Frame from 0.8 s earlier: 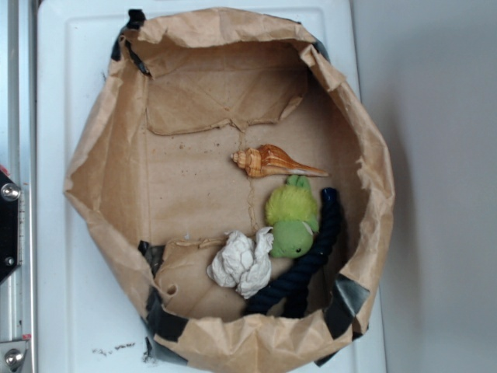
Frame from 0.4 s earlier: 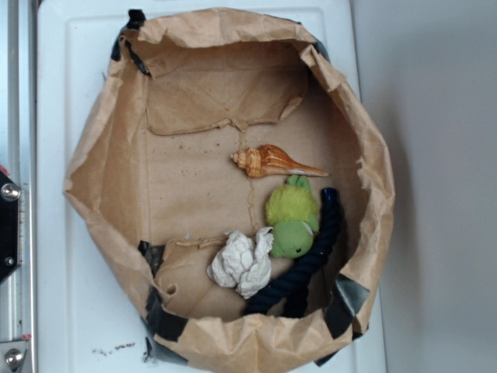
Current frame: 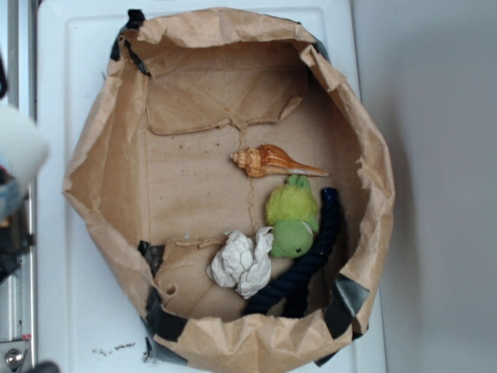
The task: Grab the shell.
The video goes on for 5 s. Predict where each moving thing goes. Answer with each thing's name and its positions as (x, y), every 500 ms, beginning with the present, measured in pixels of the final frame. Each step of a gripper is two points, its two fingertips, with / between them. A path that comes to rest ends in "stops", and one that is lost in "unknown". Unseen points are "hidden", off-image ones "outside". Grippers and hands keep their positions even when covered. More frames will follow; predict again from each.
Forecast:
orange spiral seashell: (273, 162) (273, 162) (273, 162) hidden (273, 162) (273, 162) (273, 162) (281, 162) (281, 163) (276, 162) (260, 148)
black robot gripper: outside outside (224, 107)/(206, 238) (254, 108)/(237, 227) (255, 107)/(239, 218) (256, 111)/(241, 218) (272, 124)/(256, 218) (290, 121)/(274, 198) (280, 136)/(268, 184) (268, 143)/(259, 177) (250, 130)/(241, 162)

